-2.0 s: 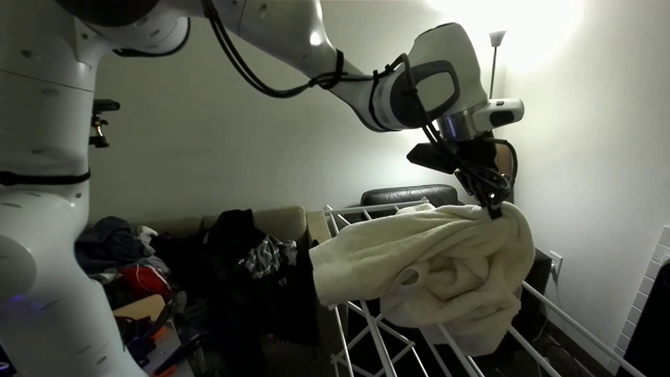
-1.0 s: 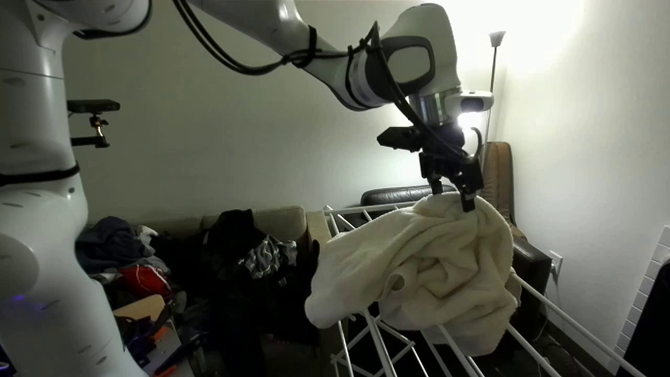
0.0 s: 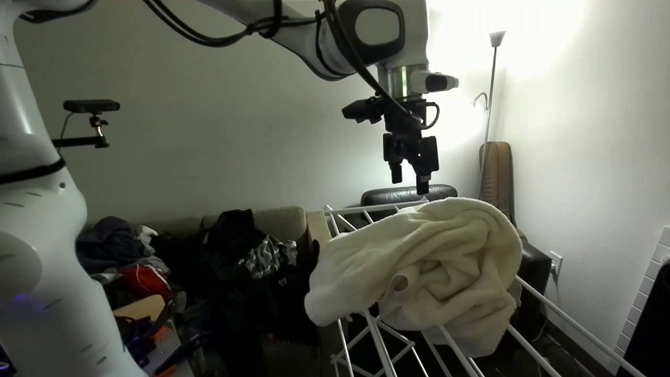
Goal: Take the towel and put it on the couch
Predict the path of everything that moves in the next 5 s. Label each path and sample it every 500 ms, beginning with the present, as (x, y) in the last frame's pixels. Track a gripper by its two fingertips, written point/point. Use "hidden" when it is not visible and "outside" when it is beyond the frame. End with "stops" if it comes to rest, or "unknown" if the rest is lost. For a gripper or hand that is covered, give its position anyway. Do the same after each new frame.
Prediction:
cream white towel: (428, 271) (428, 271) (428, 271) (428, 271) (428, 271) (430, 273) (433, 276) (436, 279) (435, 276) (438, 279) (441, 284)
gripper: (421, 194)/(398, 184) (392, 215)/(371, 203) (411, 219)/(384, 212) (436, 222)/(407, 214) (443, 240)/(416, 224) (429, 269)/(406, 246) (424, 287)/(397, 264) (446, 293)/(415, 271) (445, 278)/(417, 255) (451, 289)/(424, 262) (454, 299)/(429, 271)

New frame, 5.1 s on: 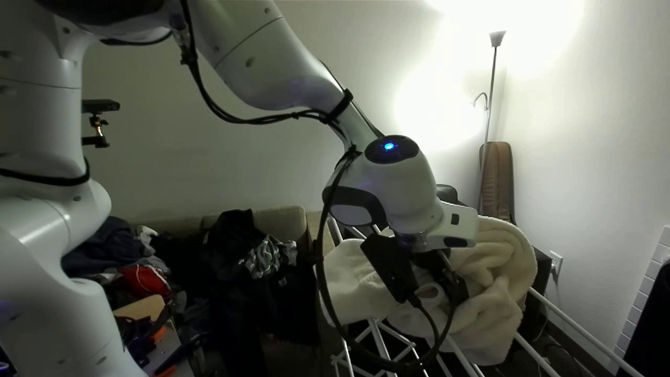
cream white towel: (442, 285) (446, 292) (444, 290) (441, 273) (429, 251) (414, 238) (401, 231) (390, 228) (382, 226) (377, 223) (372, 221)
gripper: (454, 301)/(431, 276) (455, 303)/(445, 292) (447, 294)/(445, 292) (429, 246)/(428, 245) (415, 210)/(413, 209) (397, 190)/(396, 190) (368, 181)/(366, 181) (340, 180)/(339, 180) (313, 183)/(312, 182) (310, 172)/(308, 172) (309, 172)/(307, 172)

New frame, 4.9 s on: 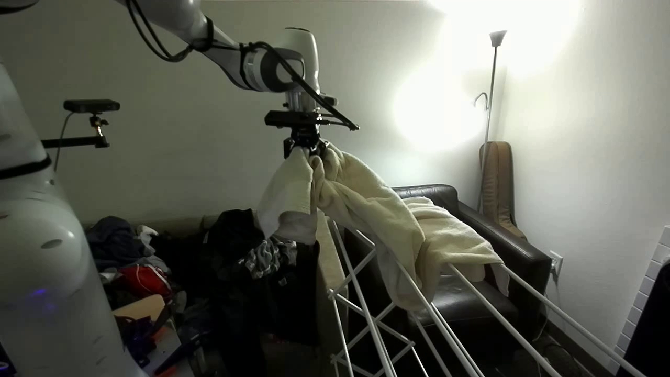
cream white towel: (372, 221) (372, 223) (370, 220) (363, 215) (354, 211) (346, 211) (343, 212) stops
gripper: (309, 172)/(307, 172) (303, 176)/(302, 176) (288, 178)/(287, 178) (274, 180)/(274, 180) (257, 182)/(257, 182) (243, 184)/(243, 184) (239, 186)/(239, 186) stops

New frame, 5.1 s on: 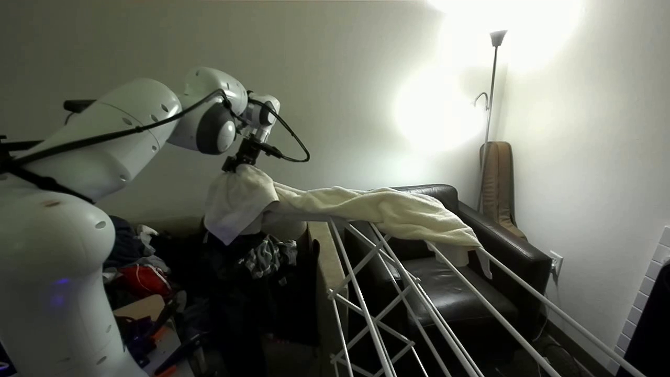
cream white towel: (339, 212) (343, 216) (343, 217) (344, 221) (343, 236) (339, 262) (338, 270) stops
gripper: (235, 185)/(235, 185) (239, 187)/(235, 185) (239, 188)/(236, 187) (239, 189)/(237, 188) (245, 190)/(235, 187) (260, 182)/(241, 177) (273, 176)/(253, 173) (292, 169)/(271, 166) (290, 171)/(268, 164) (277, 175)/(254, 166) (264, 178)/(239, 169)

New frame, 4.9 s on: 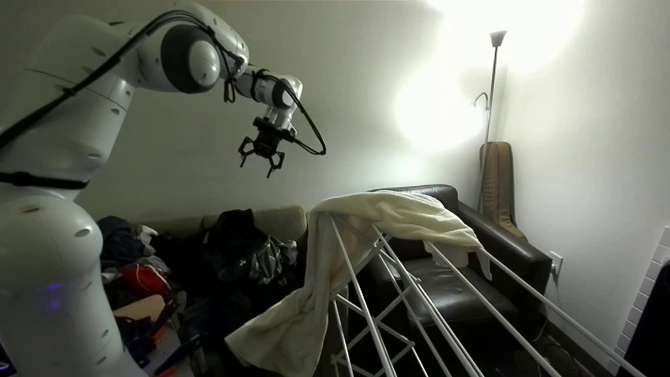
gripper: (266, 178)/(243, 168) (262, 178)/(236, 169) (263, 176)/(236, 168) (269, 174)/(241, 167) (268, 175)/(240, 168) (268, 175)/(240, 168) (272, 173)/(244, 167) (274, 175)/(245, 170) (289, 182)/(262, 177) (310, 185)/(285, 181) (328, 190)/(305, 184)

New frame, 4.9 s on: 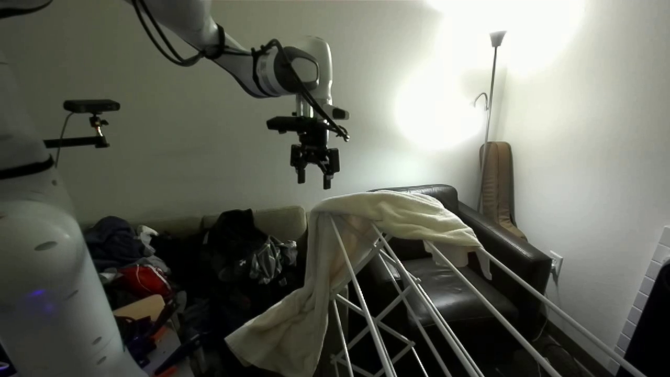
gripper: (326, 189)/(303, 184) (342, 194)/(321, 187) (343, 194)/(322, 188) (360, 189)/(342, 182) (372, 189)/(359, 180) (380, 193)/(370, 184) (394, 202)/(384, 193) (397, 189)/(386, 179) (394, 187)/(384, 177) (407, 206)/(397, 194) (406, 217)/(397, 205)

